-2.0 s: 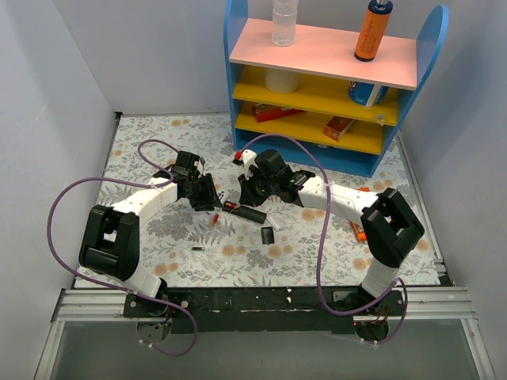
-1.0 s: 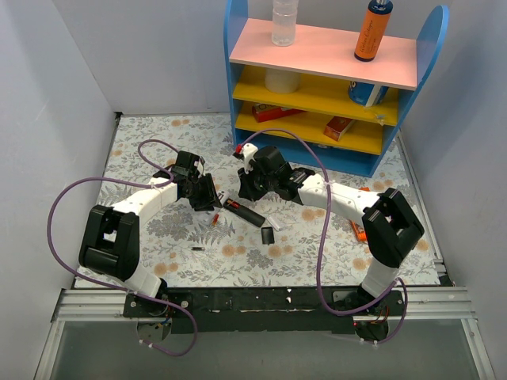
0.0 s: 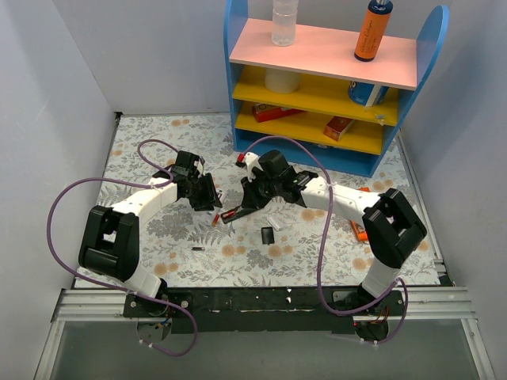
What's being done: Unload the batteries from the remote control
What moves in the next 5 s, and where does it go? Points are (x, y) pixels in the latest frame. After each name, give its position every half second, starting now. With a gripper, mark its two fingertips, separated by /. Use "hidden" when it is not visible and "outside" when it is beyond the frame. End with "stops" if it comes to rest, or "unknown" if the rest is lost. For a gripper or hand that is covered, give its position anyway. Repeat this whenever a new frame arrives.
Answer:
red battery: (231, 214) (238, 220) (238, 221) stops
thin clear-handled screwdriver: (248, 201) (256, 209) (257, 209) (258, 207) (258, 203) (259, 204) (260, 207) (262, 209) (263, 211) stops
robot's left gripper: (214, 208)/(221, 205) (217, 209)/(224, 206) (222, 212)/(229, 209) (227, 206)/(233, 203) (230, 208)/(235, 206) (233, 210)/(237, 208) (235, 214)/(239, 212) (236, 214)/(238, 213) (237, 215)/(239, 214) (238, 216)/(239, 216) (237, 209)/(239, 208)
robot's right gripper: (243, 205)/(244, 204) (251, 213)/(252, 212) (253, 213)/(254, 212) (254, 209)/(255, 208) (255, 202)/(256, 201) (256, 204)/(257, 204) (256, 207)/(257, 207) (258, 208)/(259, 207) (261, 210)/(263, 210) stops

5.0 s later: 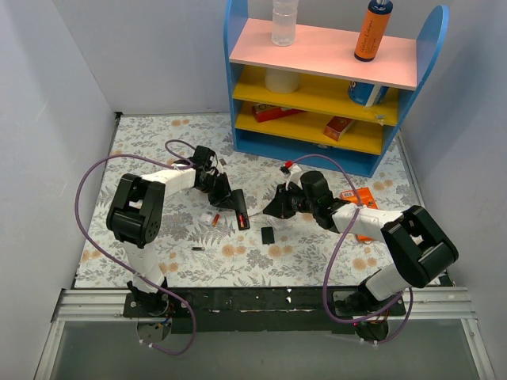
red battery: (242, 220) (242, 220) (242, 221) (241, 221) (240, 218) (239, 216) (235, 217) (224, 221) (219, 222) stops
thin clear-handled screwdriver: (265, 211) (265, 211) (265, 211) (265, 212) (266, 213) (265, 214) (271, 209) (286, 197) (304, 200) (300, 217) (286, 221)
robot's left gripper: (238, 209)/(239, 208) (235, 213)/(237, 211) (235, 214)/(238, 212) (236, 215)/(238, 214) (237, 217)/(238, 216) (237, 219)/(239, 218) (232, 209)/(235, 208) (226, 204)/(229, 203) (215, 186)/(235, 183) (206, 179)/(231, 174) (203, 177)/(228, 173)
robot's right gripper: (265, 210)/(266, 210) (265, 210)/(266, 210) (264, 210)/(265, 209) (264, 210)/(265, 210) (265, 212)/(265, 212) (265, 213)/(266, 213) (266, 206)/(267, 205) (288, 191)/(289, 191) (305, 198)/(307, 198) (306, 215)/(312, 215) (297, 206)/(317, 204)

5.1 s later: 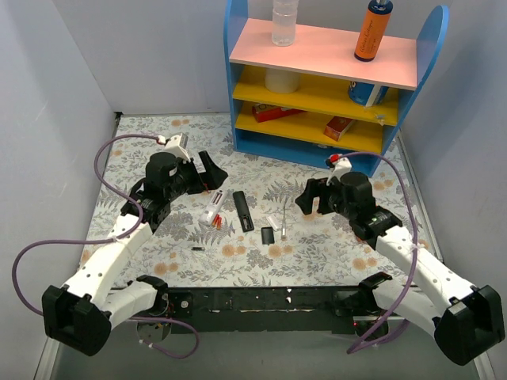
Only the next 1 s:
robot's left gripper: (202, 177)/(227, 173) (199, 166)/(221, 163) (198, 175)/(219, 171)
robot's right gripper: (297, 199)/(318, 195) (309, 187)/(332, 183) (306, 192)/(328, 188)

